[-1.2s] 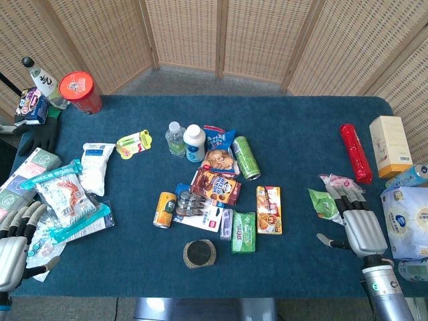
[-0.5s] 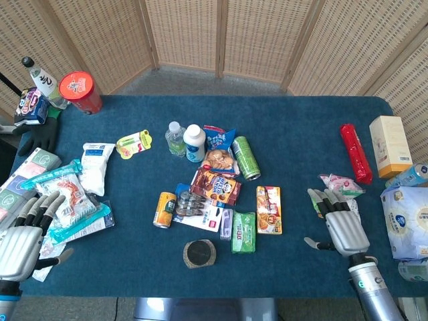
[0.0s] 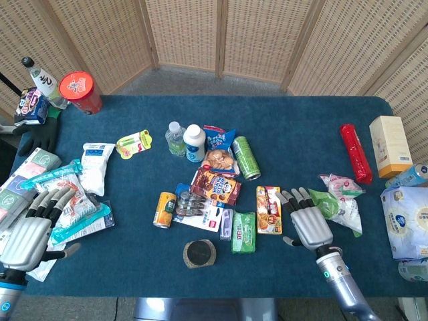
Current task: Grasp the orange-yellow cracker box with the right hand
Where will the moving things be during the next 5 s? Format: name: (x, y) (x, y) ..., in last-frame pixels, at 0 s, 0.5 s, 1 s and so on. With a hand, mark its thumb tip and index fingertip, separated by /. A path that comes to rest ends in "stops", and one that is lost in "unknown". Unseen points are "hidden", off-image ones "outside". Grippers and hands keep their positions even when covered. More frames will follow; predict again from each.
orange-yellow cracker box: (269, 210) (269, 210) (269, 208) (269, 202) (270, 199) (270, 199) (271, 197) (274, 194) stops
right robot hand: (284, 238)/(277, 193) (278, 235)/(269, 191) (279, 234)/(270, 190) (288, 218)/(281, 175) (294, 210)/(288, 166) (276, 223)/(267, 179) (269, 221)/(261, 178) (281, 213)/(274, 171) (280, 215)/(274, 172) (277, 211)/(272, 169) (276, 210)/(273, 169)

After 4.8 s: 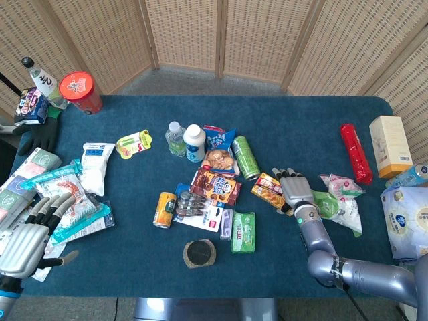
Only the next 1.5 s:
orange-yellow cracker box: (274, 194) (274, 195) (275, 195) (272, 183)
right robot hand: (278, 210)/(274, 169) (274, 209)/(272, 169) (275, 209)/(275, 173) (271, 201)/(272, 160)

